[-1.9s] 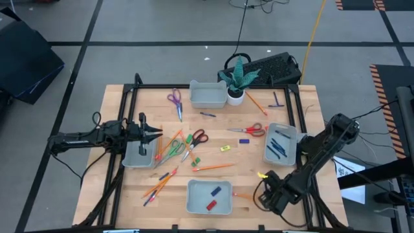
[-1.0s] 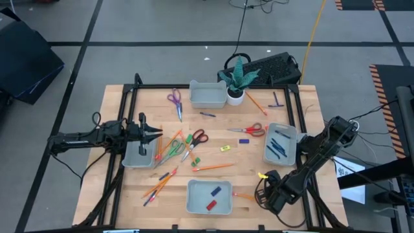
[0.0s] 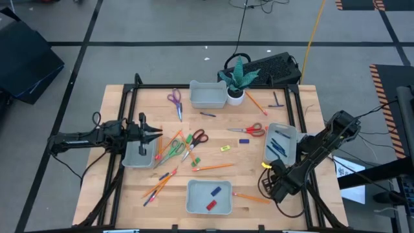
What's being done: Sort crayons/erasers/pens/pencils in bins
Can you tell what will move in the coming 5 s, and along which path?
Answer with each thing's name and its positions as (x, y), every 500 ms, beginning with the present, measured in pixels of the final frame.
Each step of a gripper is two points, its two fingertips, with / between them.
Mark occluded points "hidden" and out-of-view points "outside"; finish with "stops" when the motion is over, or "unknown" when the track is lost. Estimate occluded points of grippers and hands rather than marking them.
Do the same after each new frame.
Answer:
blue eraser: hidden hidden (251, 179) (232, 189) (206, 202) stops
indigo eraser: (244, 141) (244, 141) (244, 141) (244, 141) (244, 141) (244, 141) (244, 141) (244, 141) (242, 143) (237, 149) (232, 155)
robot's right gripper: (277, 179)/(279, 178) (276, 178)/(279, 177) (265, 180)/(267, 179) (223, 190)/(224, 187) (206, 207)/(205, 203) (211, 208)/(210, 201) (217, 175)/(217, 165) (239, 143)/(241, 135) (240, 142)/(241, 136) (244, 143)/(244, 139) (236, 148)/(236, 145)

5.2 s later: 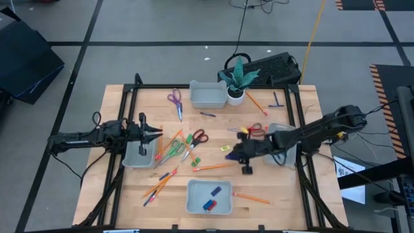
indigo eraser: (230, 157) (208, 206) (209, 206) (212, 209) stops
yellow eraser: (225, 148) (225, 148) (225, 148) (225, 148) hidden hidden (225, 148) (224, 149) (220, 160) (213, 177) (211, 186)
robot's right gripper: (228, 159)/(228, 156) (208, 205)/(207, 201) (209, 205)/(207, 201) (211, 202)/(208, 191) (217, 161)/(216, 152) (223, 153)/(223, 145) (226, 149)/(225, 144) (226, 152)/(226, 147) (227, 154)/(227, 151) (215, 170)/(214, 167) (206, 199)/(205, 195)

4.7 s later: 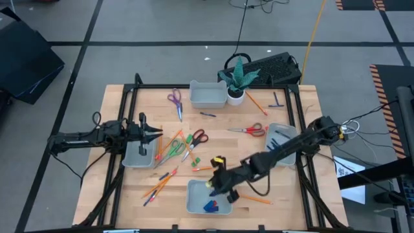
yellow eraser: (210, 184) (211, 188) (211, 193) (212, 196) stops
red and grey scissors: (248, 130) (248, 130) (248, 130) (248, 130) (248, 130) (248, 130) (248, 130) (248, 130) (247, 129) (240, 130) (215, 105)
robot's left gripper: (163, 131)/(163, 134) (163, 131)/(163, 134) (163, 131)/(163, 134) (163, 131)/(163, 134) (163, 131)/(163, 134) (163, 131)/(163, 134) (163, 131)/(163, 134) (163, 131)/(163, 134) (163, 131)/(163, 134) (161, 129)/(161, 132) (159, 123)/(159, 125)
robot's right gripper: (210, 185)/(209, 181) (207, 197)/(206, 193) (205, 203)/(202, 194) (221, 178)/(220, 171) (237, 141)/(240, 133) (253, 125)/(255, 119) (257, 125)/(257, 121) (256, 125)/(256, 121) (256, 128)/(256, 127) (247, 127)/(247, 126) (225, 99)/(225, 98)

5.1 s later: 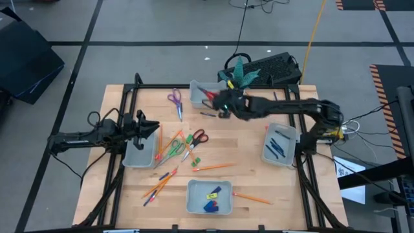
purple scissors: (176, 103) (176, 103) (176, 103) (176, 103) (176, 103) (175, 103) (173, 104) (170, 102) (167, 101) (179, 86) (201, 87)
robot's left gripper: (159, 123)/(159, 126) (163, 120)/(163, 122) (167, 113)/(171, 118) (165, 98)/(169, 100) (167, 96)/(172, 97) (164, 95)/(169, 95) (167, 100)/(172, 100) (169, 104)/(170, 104) (164, 93)/(164, 93) (177, 71)/(177, 71) (205, 76)/(206, 76)
robot's right gripper: (221, 90)/(221, 90) (214, 85)/(214, 85) (209, 92)/(208, 87) (218, 108)/(220, 101) (227, 131)/(229, 124) (227, 134)/(229, 126) (227, 134)/(229, 126) (226, 134)/(229, 126) (226, 136)/(229, 128) (227, 142)/(229, 134) (228, 141)/(230, 134)

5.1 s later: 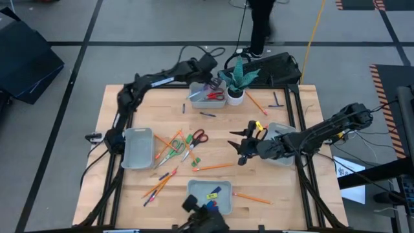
black and red scissors: (195, 143) (195, 143) (195, 143) (195, 143) (195, 143) (195, 144) (199, 141) (209, 124) (209, 105) (208, 90) (209, 93)
robot's left gripper: (208, 76)/(208, 76) (211, 81)/(212, 82) (198, 87)/(202, 93) (184, 121)/(190, 127) (191, 128)/(198, 133) (196, 133)/(199, 136) (201, 132)/(201, 133) (213, 114)/(213, 115) (199, 79)/(200, 79) (208, 82)/(209, 83) (212, 84)/(215, 88)
robot's right gripper: (228, 140)/(230, 132) (227, 140)/(229, 132) (226, 145)/(227, 137) (228, 154)/(228, 148) (226, 153)/(227, 147) (225, 148)/(226, 142) (226, 148)/(226, 142) (226, 148)/(226, 142) (225, 146)/(226, 141) (226, 144)/(227, 139) (225, 143)/(227, 135)

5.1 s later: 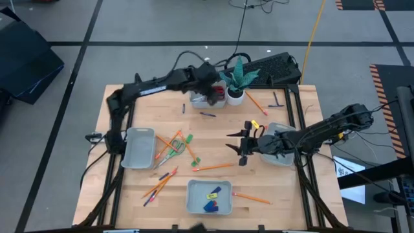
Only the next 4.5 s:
green scissors: (171, 152) (171, 152) (171, 152) (171, 152) (171, 152) (171, 152) (171, 153) (171, 154) (176, 156) (185, 152)
robot's left gripper: (212, 87)/(215, 92) (194, 153)/(197, 158) (172, 198)/(173, 199) (170, 151)/(174, 153) (174, 134)/(178, 137) (176, 135)/(176, 140) (175, 138)/(174, 142) (176, 141)/(176, 143) (179, 142)/(179, 143) (188, 133)/(188, 134)
robot's right gripper: (226, 143)/(227, 135) (231, 156)/(231, 148) (233, 159)/(232, 151) (232, 157)/(232, 149) (233, 162)/(232, 154) stops

